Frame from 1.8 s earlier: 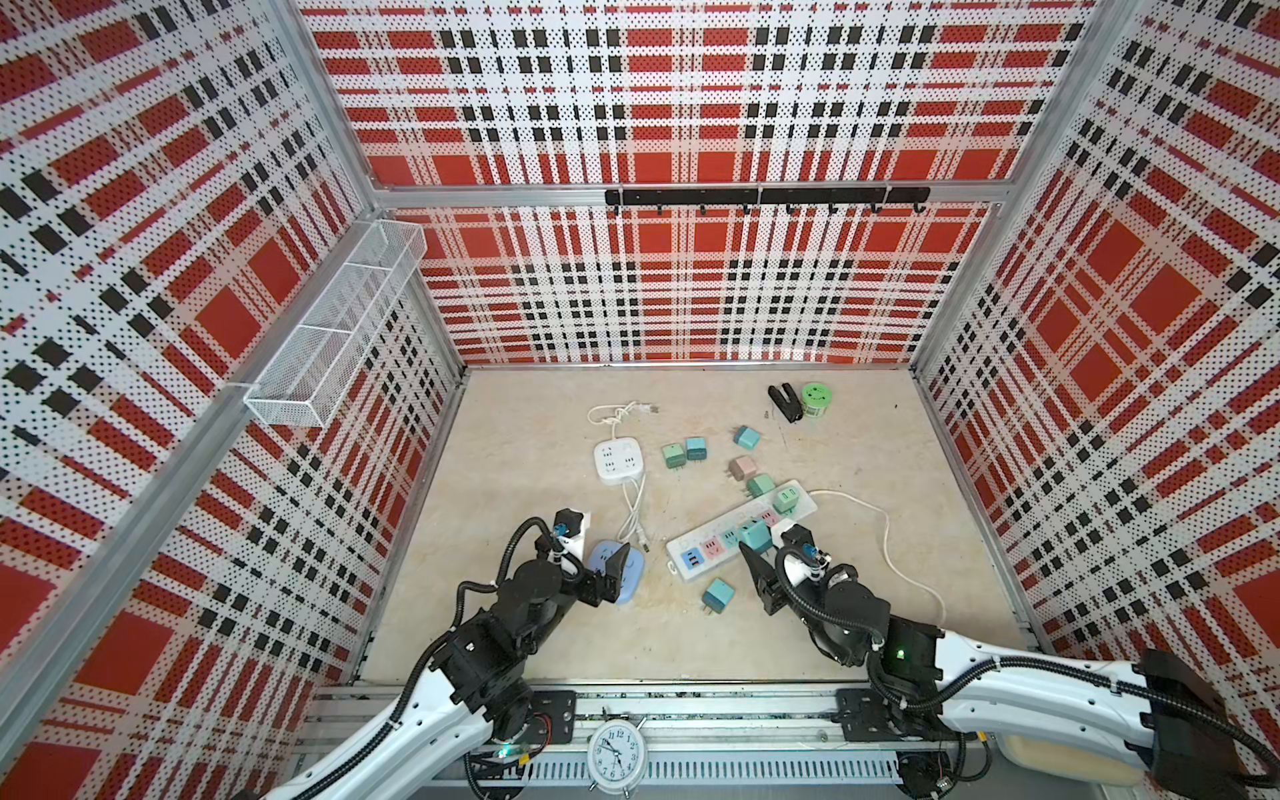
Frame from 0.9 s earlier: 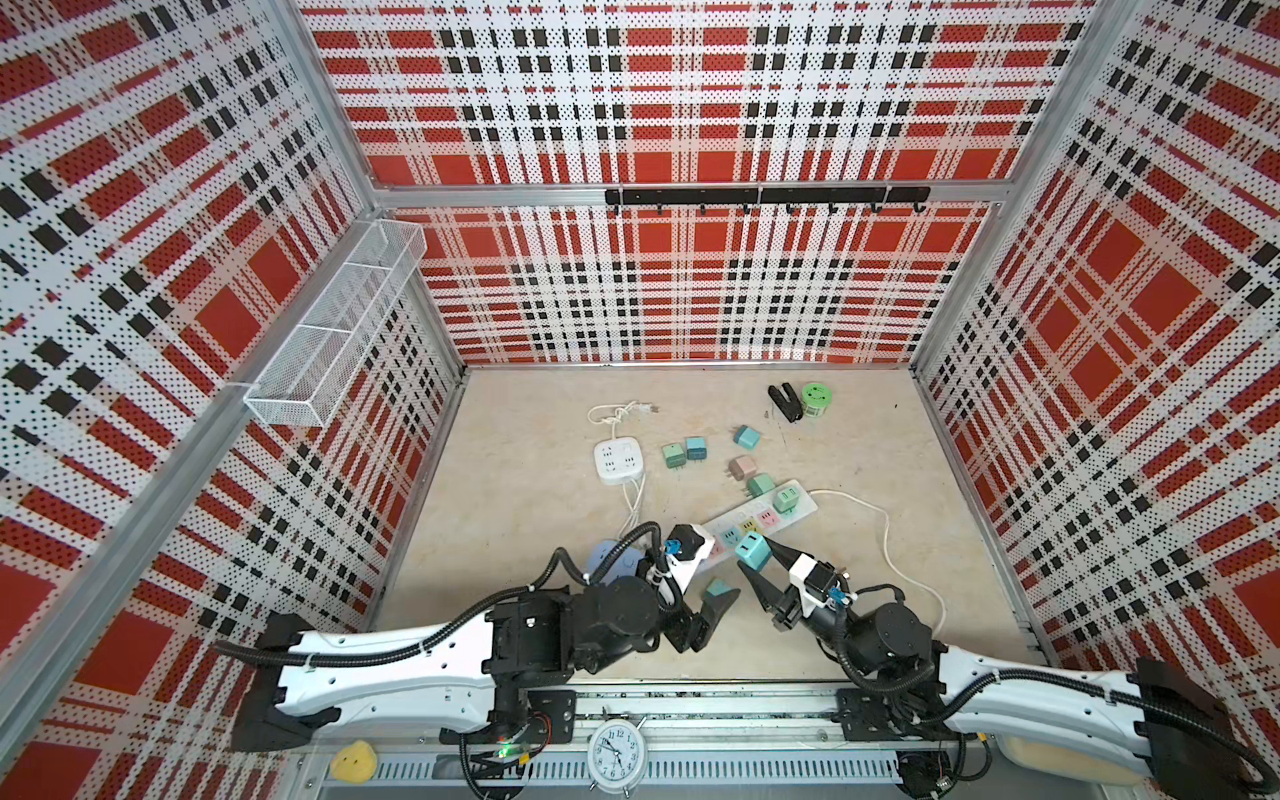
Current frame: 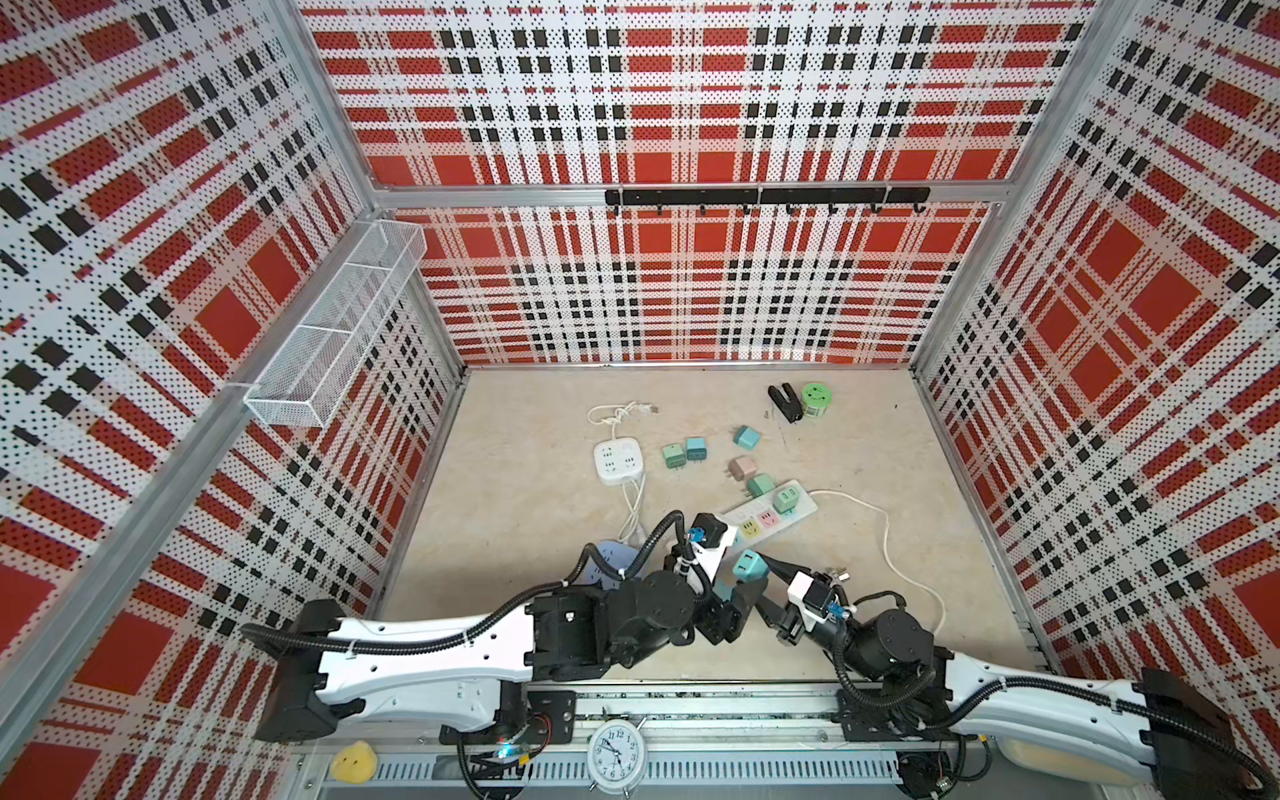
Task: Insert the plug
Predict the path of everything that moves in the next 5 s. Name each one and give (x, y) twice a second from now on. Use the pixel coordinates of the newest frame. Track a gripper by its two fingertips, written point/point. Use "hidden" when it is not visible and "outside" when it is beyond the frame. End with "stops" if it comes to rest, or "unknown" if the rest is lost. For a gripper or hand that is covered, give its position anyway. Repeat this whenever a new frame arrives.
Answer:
teal plug adapter: (750, 566) (756, 574) (756, 570) (748, 554) (742, 538) hidden hidden hidden hidden hidden hidden
robot's left gripper: (728, 552)/(766, 582) (738, 562)/(772, 589) (758, 571)/(770, 580) (740, 543)/(753, 553) (743, 535)/(751, 550) (762, 525)/(767, 539) (773, 513)/(779, 525) (772, 506)/(777, 517) stops
robot's right gripper: (738, 580)/(753, 557) (742, 592)/(755, 566) (743, 592)/(756, 566) (738, 598)/(773, 542) (794, 519)/(847, 504) (835, 507)/(886, 515) (853, 505)/(899, 521) (846, 507)/(889, 523) stops

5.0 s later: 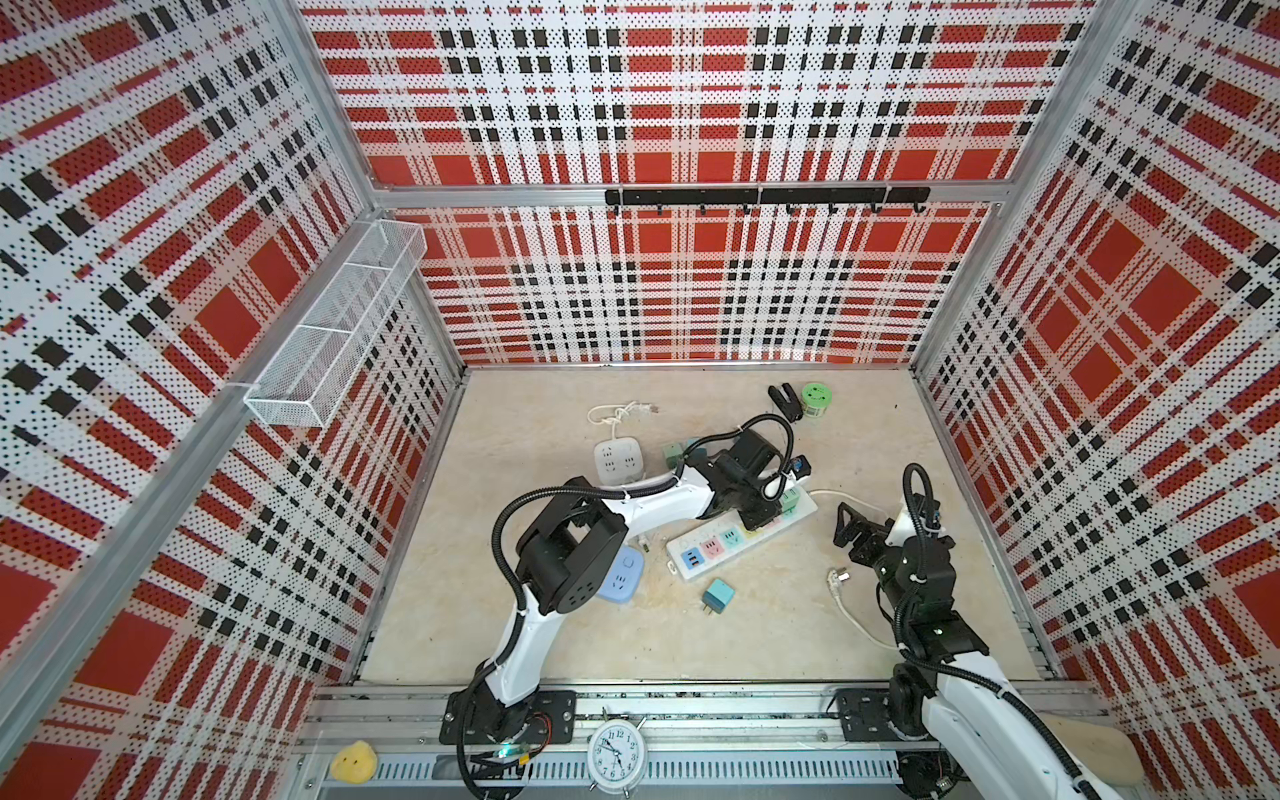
robot's left gripper: (775, 503)/(780, 513) (774, 504)/(780, 514) (773, 505)/(780, 515) (773, 507)/(779, 517) (761, 499)/(786, 539) (722, 452)/(758, 496) (647, 468)/(692, 499) (623, 465)/(674, 487) (603, 464)/(655, 479) stops
robot's right gripper: (844, 505)/(887, 521) (844, 505)/(887, 521) (844, 505)/(887, 521) (844, 505)/(887, 521) (844, 505)/(887, 521) (840, 507)/(883, 522) (817, 504)/(855, 512) (742, 549)/(778, 542) (711, 586)/(750, 573) (699, 585)/(740, 571) (713, 592)/(752, 581)

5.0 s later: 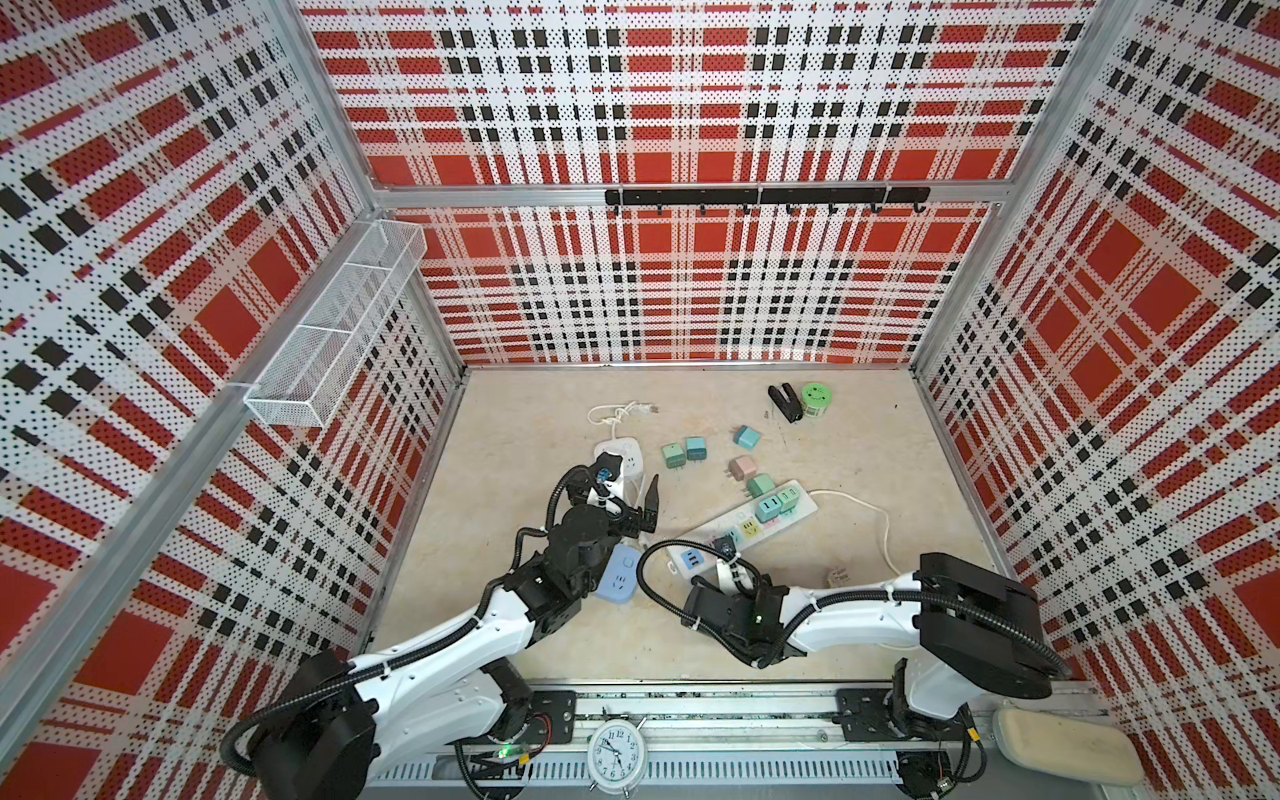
teal plug adapter: hidden hidden hidden hidden (756, 565) (759, 548) (748, 544) (740, 536) (739, 528) stops
robot's left gripper: (602, 463)/(655, 477) (604, 464)/(656, 479) (606, 465)/(658, 480) (613, 463)/(664, 480) (643, 470)/(690, 496) (683, 482)/(719, 516) (716, 500)/(742, 542) (738, 508)/(758, 549) (746, 513)/(759, 541) (750, 511)/(759, 529) (759, 510)/(766, 526)
robot's right gripper: (713, 592)/(752, 581) (718, 598)/(757, 588) (712, 598)/(738, 591) (718, 597)/(738, 591) (747, 565)/(767, 557) (747, 552)/(766, 538) (731, 551)/(750, 534) (725, 545)/(744, 528) (726, 530)/(746, 515) (729, 528)/(749, 512) (736, 527)/(756, 511)

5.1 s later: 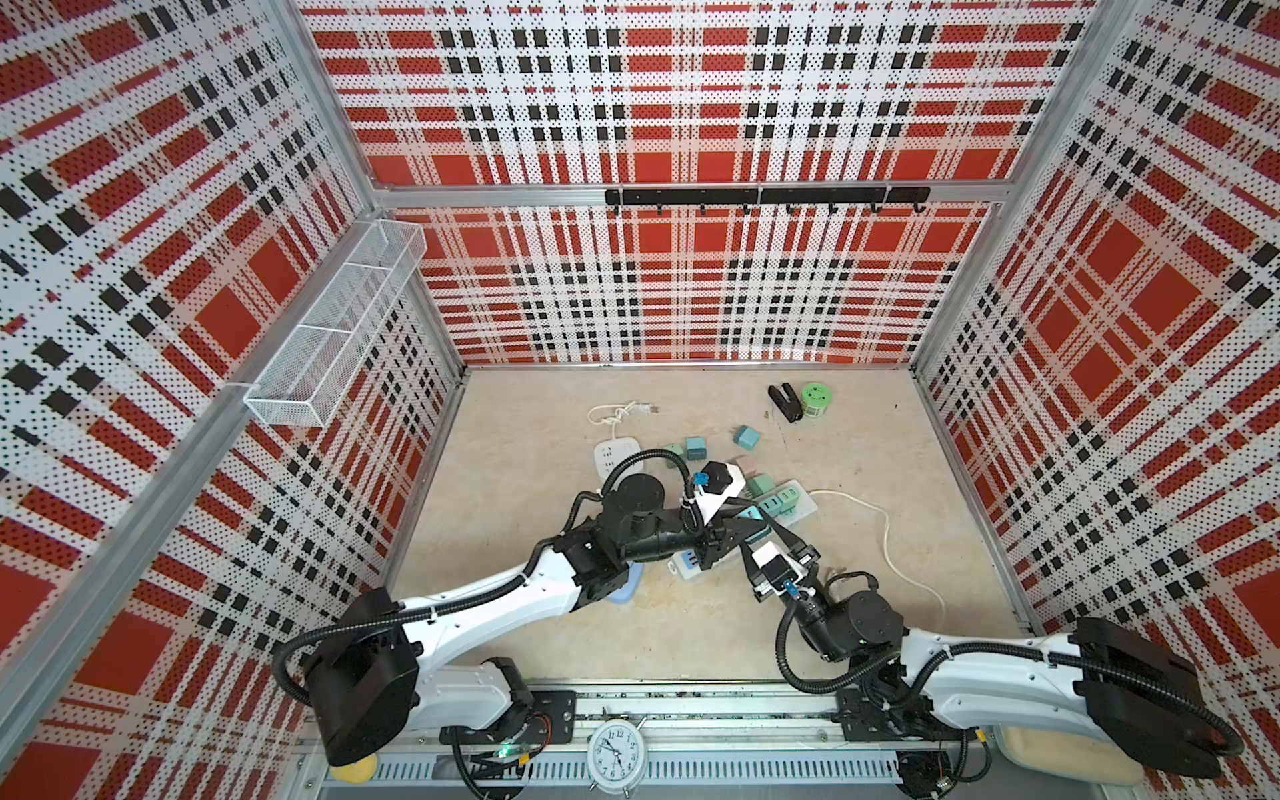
robot's left gripper: (759, 511)/(766, 527) (730, 501)/(738, 513) (717, 503)/(726, 513) (742, 507)/(750, 517) (753, 508)/(761, 518) (752, 503)/(760, 512) (757, 503)/(765, 513) (759, 505)/(767, 515) (757, 511)/(765, 522) (752, 508)/(759, 519) (751, 503)/(758, 513)
robot's right gripper: (734, 528)/(758, 510) (737, 537)/(789, 502) (815, 499)/(871, 500) (840, 498)/(890, 510) (836, 496)/(885, 506) stops

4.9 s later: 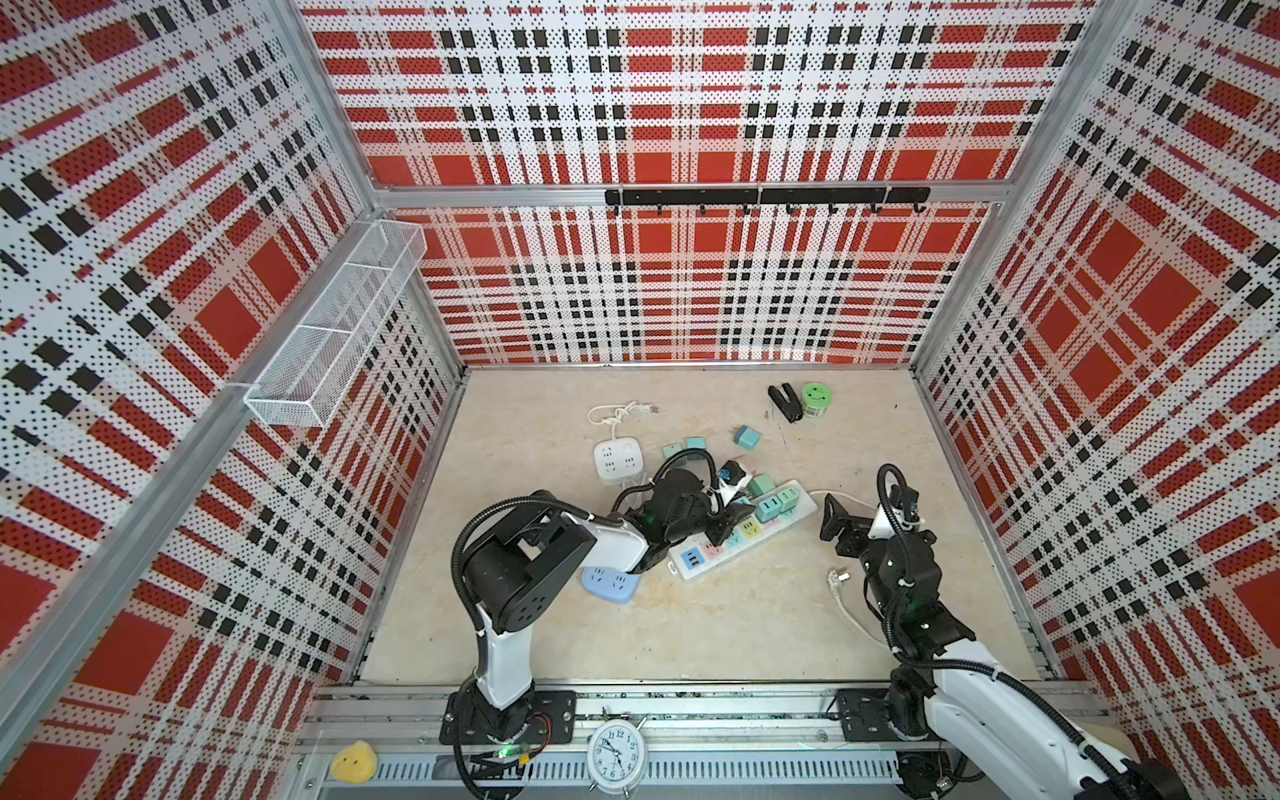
robot's left gripper: (747, 499)/(755, 509) (756, 504)/(763, 514) (758, 501)/(765, 511) (760, 501)/(768, 512) (763, 504)/(770, 515) (760, 504)/(768, 515) (762, 507)/(769, 517) (760, 506)/(767, 516) (761, 506)/(769, 517) (722, 469)/(759, 506) (638, 457)/(687, 473)
robot's right gripper: (831, 496)/(879, 504) (831, 496)/(879, 504) (831, 496)/(879, 504) (831, 496)/(879, 504) (831, 496)/(879, 504) (831, 496)/(879, 504) (831, 496)/(879, 505) (831, 496)/(879, 505) (833, 496)/(881, 506) (836, 491)/(885, 504) (789, 447)/(828, 451)

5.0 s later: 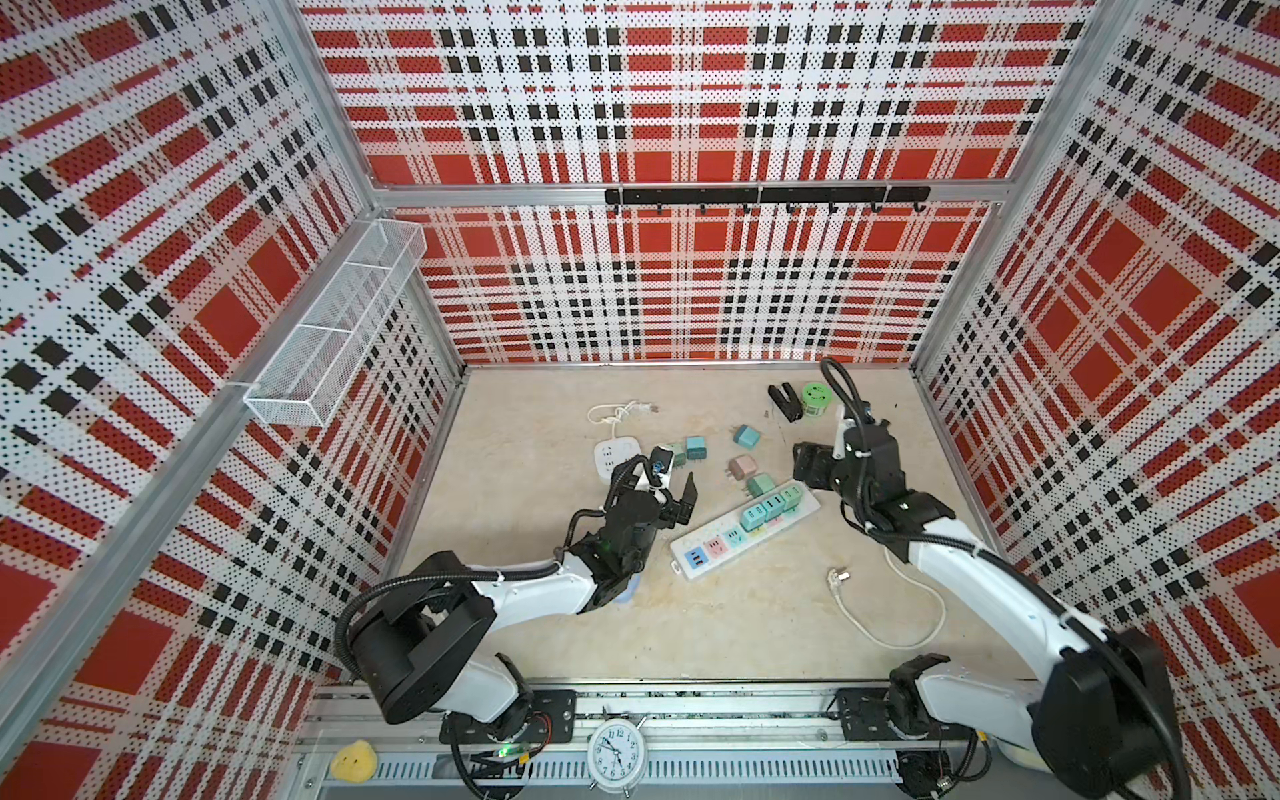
robot's left gripper: (641, 458)/(690, 475) (625, 457)/(675, 467) (625, 458)/(675, 468) (622, 457)/(672, 467) (619, 456)/(669, 466) (619, 456)/(669, 466) (619, 456)/(669, 466) (619, 456)/(669, 465) (615, 457)/(665, 465) (621, 460)/(667, 466) (648, 462)/(683, 471)
robot's right gripper: (795, 448)/(835, 454) (747, 449)/(782, 449) (730, 468)/(764, 467) (706, 461)/(739, 458) (706, 467)/(743, 458) (717, 479)/(755, 471) (714, 479)/(744, 474) (713, 483)/(739, 478) (713, 477)/(732, 474) (716, 474)/(734, 471) (725, 470)/(744, 464)

